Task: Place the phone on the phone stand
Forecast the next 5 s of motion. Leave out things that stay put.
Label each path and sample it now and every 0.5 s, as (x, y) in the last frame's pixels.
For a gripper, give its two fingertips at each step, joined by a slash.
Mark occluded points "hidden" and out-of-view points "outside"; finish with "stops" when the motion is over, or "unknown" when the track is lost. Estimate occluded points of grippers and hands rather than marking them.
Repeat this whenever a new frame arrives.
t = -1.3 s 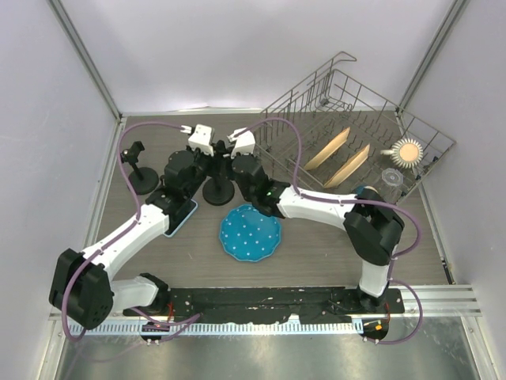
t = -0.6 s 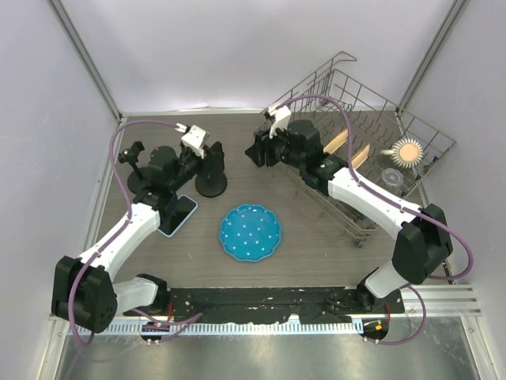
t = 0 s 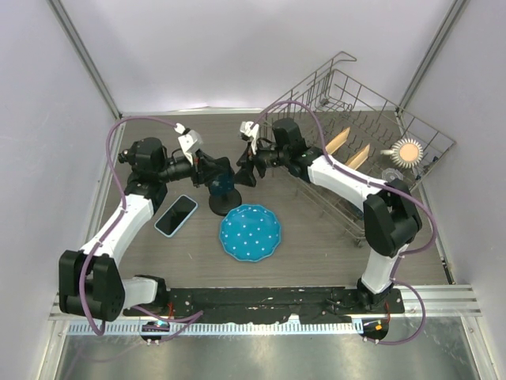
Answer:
robot's left gripper: (225, 166)/(226, 168) (226, 166)/(227, 169) (227, 167)/(228, 171) (228, 168)/(229, 173) (228, 167)/(229, 169) (228, 167)/(228, 169) (225, 166)/(226, 168) (193, 132)/(215, 151) (151, 127)/(182, 128) (153, 130)/(185, 131) (154, 130)/(186, 132)
robot's right gripper: (231, 181)/(236, 165) (222, 181)/(223, 173) (218, 180)/(225, 171) (217, 183)/(228, 172) (236, 184)/(244, 167) (228, 194)/(232, 182) (224, 186)/(224, 185) (222, 181)/(223, 179) (226, 188)/(235, 175) (224, 165)/(235, 150) (213, 159)/(221, 144)

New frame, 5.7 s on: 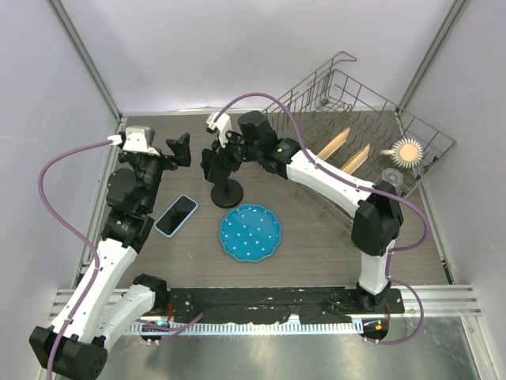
black stand with dark phone: (222, 180) (221, 180) (220, 157) (242, 118) hidden (433, 165) (431, 180) (427, 207) (423, 226) stops
robot's left gripper: (154, 130)/(187, 132) (165, 133)/(192, 136) (153, 133)/(182, 135) (132, 136)/(163, 133) (140, 136)/(171, 135) (151, 137)/(182, 139) (162, 138)/(192, 143) (170, 140)/(201, 147) (173, 142)/(204, 151) stops
robot's right gripper: (212, 163)/(214, 160) (211, 166)/(212, 163) (215, 152)/(217, 149) (236, 96)/(239, 94) (391, 70)/(398, 70) (446, 125)/(452, 127) (461, 124)/(466, 127) (450, 175)/(454, 178) (444, 208)/(448, 212) (454, 215)/(457, 219) (452, 210)/(454, 214)

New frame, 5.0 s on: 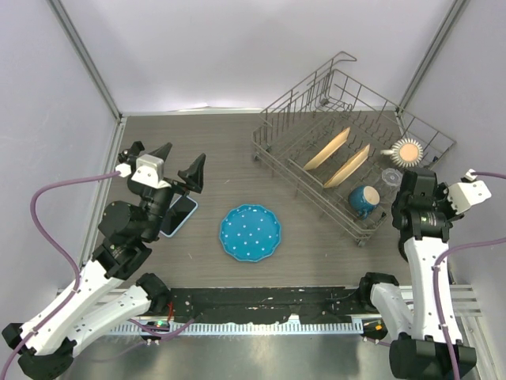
black stand with dark phone: (424, 227) (425, 223) (424, 212) stops
robot's left gripper: (174, 143)/(205, 153) (173, 143)/(205, 154) (173, 143)/(205, 154) (173, 143)/(205, 154) (174, 144)/(206, 154) (174, 144)/(206, 155) (173, 145)/(205, 156) (172, 145)/(206, 157) (173, 144)/(208, 156) (154, 142)/(190, 142) (108, 158)/(136, 141)
robot's right gripper: (451, 211)/(454, 215) (454, 202)/(456, 206) (453, 191)/(454, 195) (451, 187)/(453, 191) (445, 182)/(448, 185) (436, 178)/(440, 181) (439, 178)/(443, 181) (440, 163)/(463, 181) (430, 123)/(458, 140) (279, 140)/(303, 135) (243, 154)/(262, 146)

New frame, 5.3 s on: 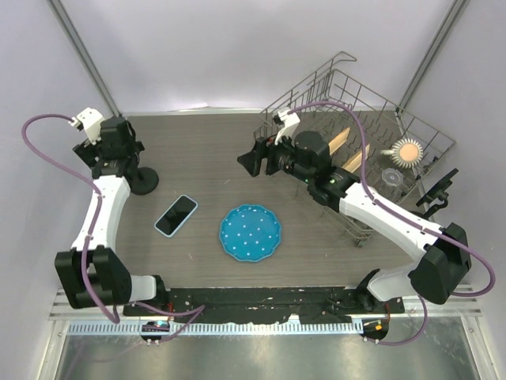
black clamp phone stand: (139, 169) (139, 169) (139, 169) (139, 169) (147, 167) (181, 166) (219, 169) (229, 169) stops
robot's left gripper: (95, 160)/(118, 141) (106, 161)/(127, 147) (118, 163)/(141, 148) (121, 165)/(140, 154) (132, 158)/(134, 158) (173, 153)/(177, 152) (207, 157)/(211, 158) (223, 159)/(226, 161) (193, 147)/(215, 155) (129, 163)/(153, 149) (137, 207)/(137, 207)
robot's right gripper: (240, 158)/(258, 150) (240, 159)/(258, 151) (240, 160)/(257, 151) (239, 160)/(256, 151) (239, 160)/(256, 152) (238, 163)/(255, 154) (237, 163)/(253, 155) (238, 163)/(254, 157) (231, 168)/(249, 161) (189, 210)/(206, 205) (184, 223)/(190, 221)

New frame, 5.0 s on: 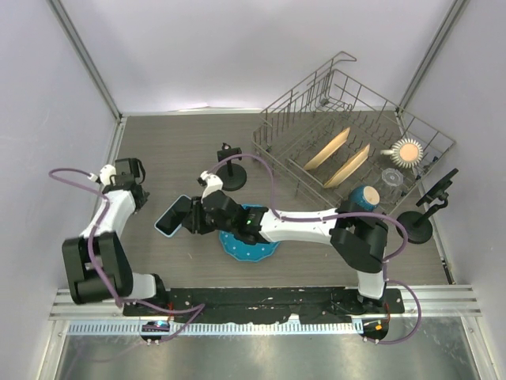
phone in light blue case: (176, 215) (176, 215) (187, 219) (190, 219) (190, 219) (190, 219) hidden hidden hidden (197, 219) (197, 219)
robot's left gripper: (136, 205)/(136, 205) (151, 216)/(151, 216) (175, 226)/(175, 226) (124, 185)/(138, 161) (101, 181)/(117, 155) (102, 182)/(118, 156) (103, 182)/(119, 156) (107, 183)/(122, 157) (110, 183)/(124, 158) stops
robot's right gripper: (184, 222)/(190, 220) (192, 217)/(197, 217) (197, 218)/(216, 215) (182, 213)/(204, 206) (177, 227)/(200, 219) (179, 227)/(201, 217) (180, 226)/(202, 217) (187, 229)/(209, 219) (195, 231)/(214, 220) (195, 233)/(213, 219) (197, 229)/(212, 215)

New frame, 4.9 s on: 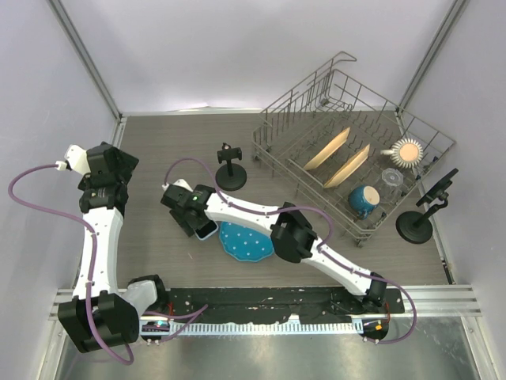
phone in light blue case: (197, 219) (203, 211) (226, 182) (260, 168) (252, 173) (245, 181) (249, 191) (250, 201) (253, 206) (252, 207) (248, 203)
robot's left gripper: (113, 184)/(126, 159) (113, 184)/(127, 159) (155, 158)/(167, 143) (224, 159)/(238, 163) (228, 166)/(243, 170) (239, 170)/(240, 171) (245, 178)/(246, 179) (248, 183)/(248, 191) (250, 187)/(250, 190) (252, 190)/(252, 192) (238, 179)/(239, 181)
robot's right gripper: (196, 229)/(212, 216) (197, 222)/(213, 207) (215, 196)/(235, 184) (256, 180)/(278, 172) (244, 188)/(264, 177) (237, 196)/(256, 181) (240, 204)/(252, 187) (243, 213)/(244, 211) (247, 218)/(248, 216) (246, 219)/(247, 216) (245, 209)/(254, 198)

